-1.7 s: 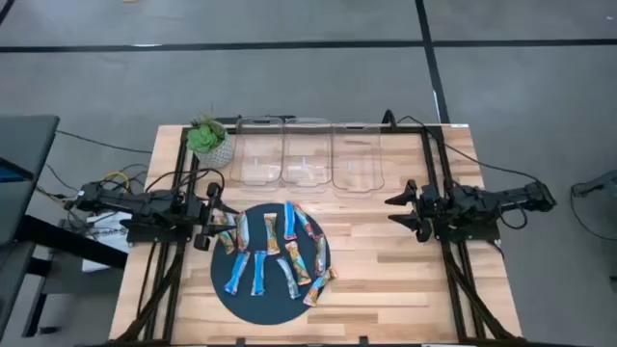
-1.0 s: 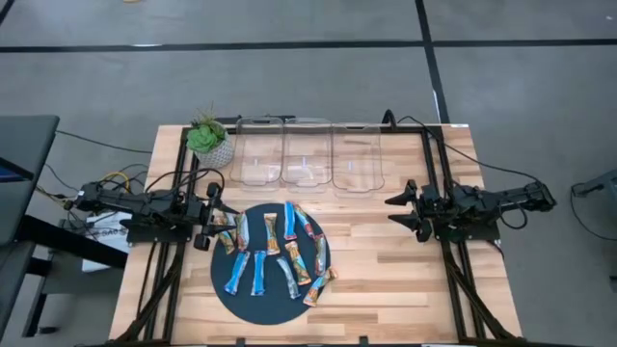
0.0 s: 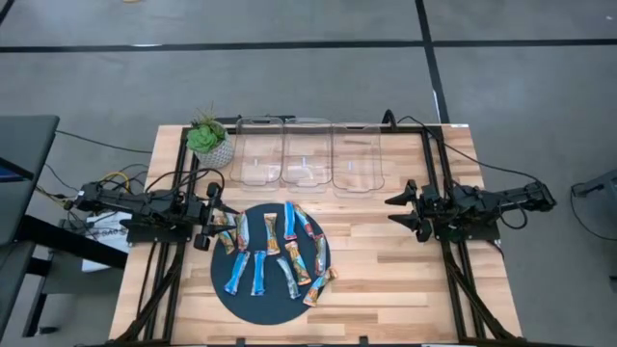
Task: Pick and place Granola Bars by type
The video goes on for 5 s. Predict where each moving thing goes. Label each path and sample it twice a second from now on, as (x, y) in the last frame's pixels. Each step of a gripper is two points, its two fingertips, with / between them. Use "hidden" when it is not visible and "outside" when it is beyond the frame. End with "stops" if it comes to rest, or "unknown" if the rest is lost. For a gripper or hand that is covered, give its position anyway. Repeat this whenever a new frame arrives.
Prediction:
orange granola bar: (272, 233) (272, 233) (272, 233) (272, 233) (272, 233) (272, 233) (272, 234) (272, 234) (272, 236) (270, 236) (278, 214)
robot's left gripper: (241, 215)/(238, 227) (242, 219)/(238, 229) (246, 222)/(245, 226) (255, 211)/(261, 216) (263, 225)/(272, 230) (267, 225)/(276, 229) (265, 225)/(275, 228) (268, 230)/(277, 234) (271, 232)/(278, 235) (274, 232)/(276, 233) (284, 206)/(286, 207)

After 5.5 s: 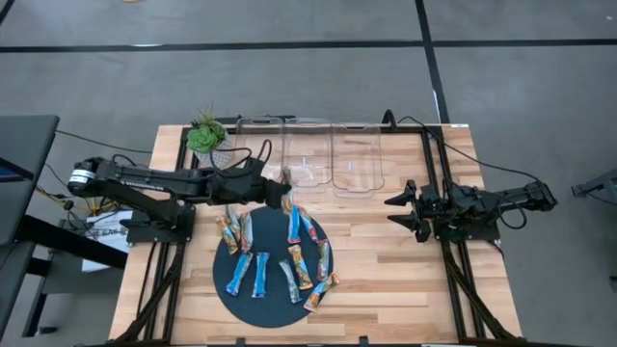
orange granola bar: (286, 191) (272, 152) (251, 139) (250, 156) (251, 164) stops
robot's left gripper: (290, 185)/(291, 186) (273, 146)/(275, 147) (247, 138)/(250, 139) (247, 154)/(249, 155) (245, 161)/(252, 163) (249, 154)/(258, 157) (261, 154)/(269, 158) (273, 204)/(276, 212) (257, 236)/(263, 239) (222, 237)/(230, 239) (211, 227)/(221, 230)

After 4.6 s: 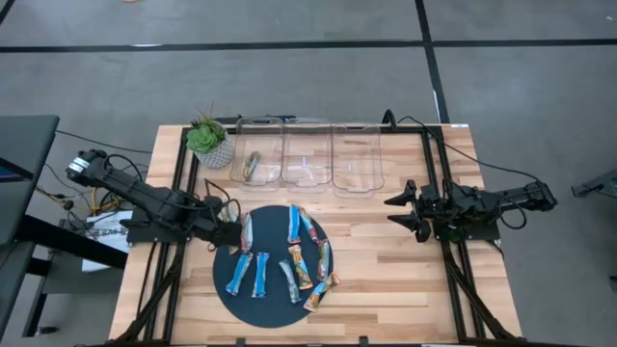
orange granola bar: (228, 235) (228, 235) (227, 235) (226, 235) (225, 234) (224, 234) (230, 227) (241, 207) (248, 180) (254, 152) (259, 158)
robot's left gripper: (219, 234)/(227, 235) (214, 229)/(225, 232) (217, 228)/(231, 229) (217, 230)/(232, 231) (219, 229)/(230, 230) (223, 229)/(226, 229) (230, 226)/(232, 226) (255, 201)/(256, 201) (262, 179)/(262, 179) (252, 145)/(253, 145) (260, 153)/(262, 153)

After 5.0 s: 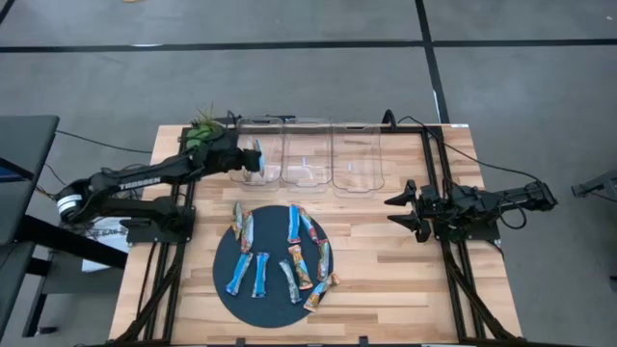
robot's left gripper: (260, 153)/(262, 153) (260, 162)/(262, 163) (259, 162)/(264, 164) (274, 157)/(278, 159) (268, 187)/(273, 191) (234, 211)/(241, 213) (223, 211)/(231, 214) (227, 212)/(239, 215) (228, 212)/(241, 216) (230, 214)/(241, 217) (234, 214)/(238, 215)

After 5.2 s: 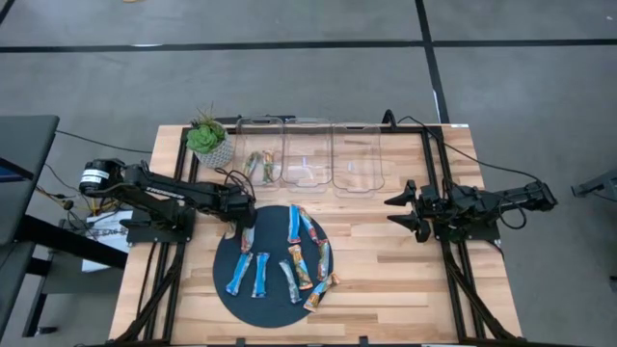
orange granola bar: (234, 220) (241, 221) (263, 202) (276, 180) (265, 155) (257, 148) (261, 155) stops
robot's left gripper: (235, 215)/(237, 216) (246, 216)/(248, 217) (268, 194)/(269, 195) (283, 171)/(284, 172) (268, 145)/(270, 145) (260, 148)/(262, 148) (261, 157)/(267, 160) (267, 158)/(274, 161) (278, 179)/(281, 185) (274, 230)/(274, 236) (248, 242)/(254, 246)

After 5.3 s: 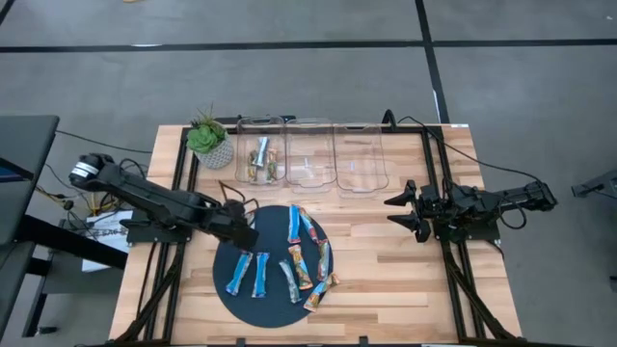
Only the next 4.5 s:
red granola bar: (248, 231) (248, 231) (248, 231) (248, 231) (249, 230) (251, 229) (253, 227) (278, 216) (292, 204) (301, 182)
robot's left gripper: (240, 237)/(248, 240) (241, 229)/(249, 232) (241, 231)/(250, 235) (241, 229)/(251, 233) (243, 231)/(251, 235) (246, 233)/(249, 235) (253, 225)/(256, 226) (284, 211)/(286, 212) (296, 201)/(297, 202) (304, 178)/(305, 180)

